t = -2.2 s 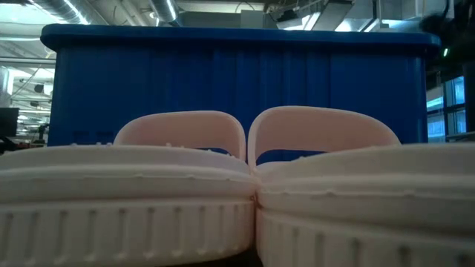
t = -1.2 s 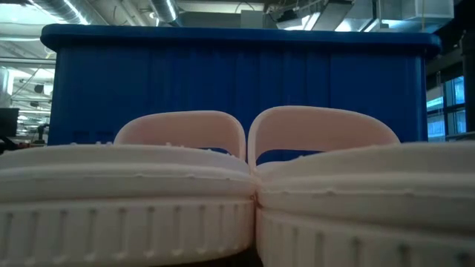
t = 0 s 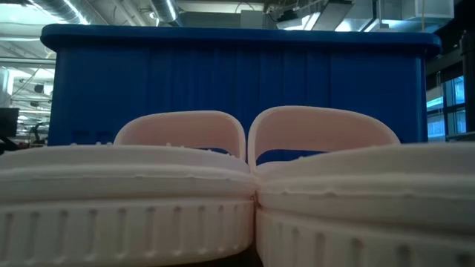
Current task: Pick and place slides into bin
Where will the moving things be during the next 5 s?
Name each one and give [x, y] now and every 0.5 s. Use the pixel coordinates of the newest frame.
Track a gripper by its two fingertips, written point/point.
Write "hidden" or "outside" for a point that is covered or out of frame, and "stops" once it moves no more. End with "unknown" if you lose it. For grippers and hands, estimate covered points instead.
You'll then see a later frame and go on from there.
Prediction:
right gripper: outside outside [370, 30]/[376, 31] outside outside outside outside outside outside outside [272, 44]/[287, 49]

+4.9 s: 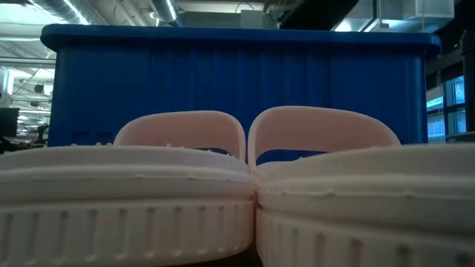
right gripper: [273, 39]/[288, 43] [267, 67]/[284, 71] [261, 95]/[279, 98] [257, 124]/[275, 128] [256, 136]/[275, 139] [259, 139]/[270, 141] [260, 139]/[269, 141] [260, 139]/[269, 141] [262, 129]/[271, 131] [268, 102]/[277, 104] [275, 59]/[284, 61]

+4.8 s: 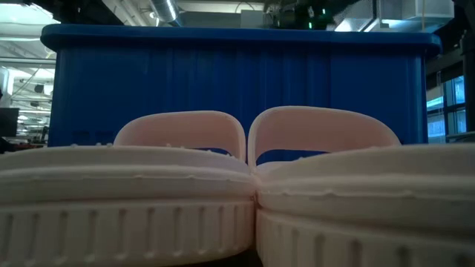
right gripper: [275, 78]/[284, 79] outside outside outside outside outside outside outside [412, 171]/[430, 174] outside outside

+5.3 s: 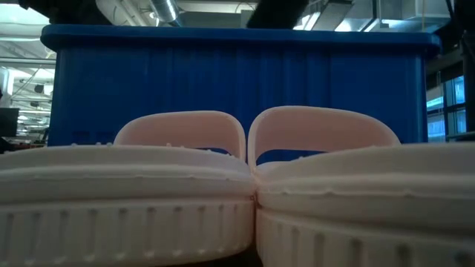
right gripper: [245, 41]/[258, 45] [252, 74]/[266, 77] [249, 111]/[262, 114] [249, 125]/[262, 128] [249, 135]/[262, 138] [249, 138]/[262, 141] [250, 139]/[263, 142] [252, 139]/[263, 142] [252, 139]/[263, 142] [252, 139]/[263, 142] [249, 130]/[260, 133]

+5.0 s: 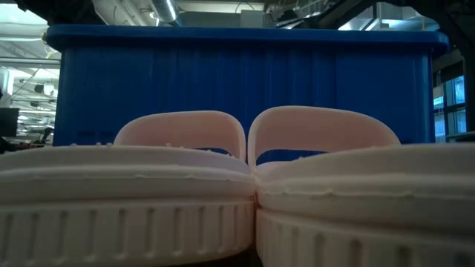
right gripper: [249, 130]/[260, 133] [240, 99]/[251, 102] [232, 80]/[243, 83] [222, 73]/[233, 76] [212, 67]/[223, 70] [223, 48]/[234, 52] [224, 37]/[235, 42] [230, 39]/[241, 44] [232, 29]/[242, 37] [229, 17]/[238, 28] [224, 7]/[232, 22]

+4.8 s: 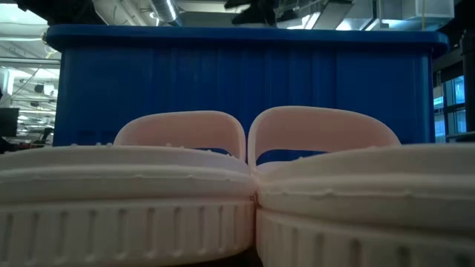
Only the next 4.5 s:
pink slide sandal: [361, 194] [361, 194] [361, 194] [361, 194] [361, 197] [360, 194] [360, 169] [341, 96] [318, 52] [294, 16]
right gripper: [224, 7]/[232, 22] outside outside [299, 16]/[308, 14] [313, 127]/[333, 123] [310, 161]/[327, 161] [298, 146]/[309, 147] [294, 91]/[305, 93] outside outside

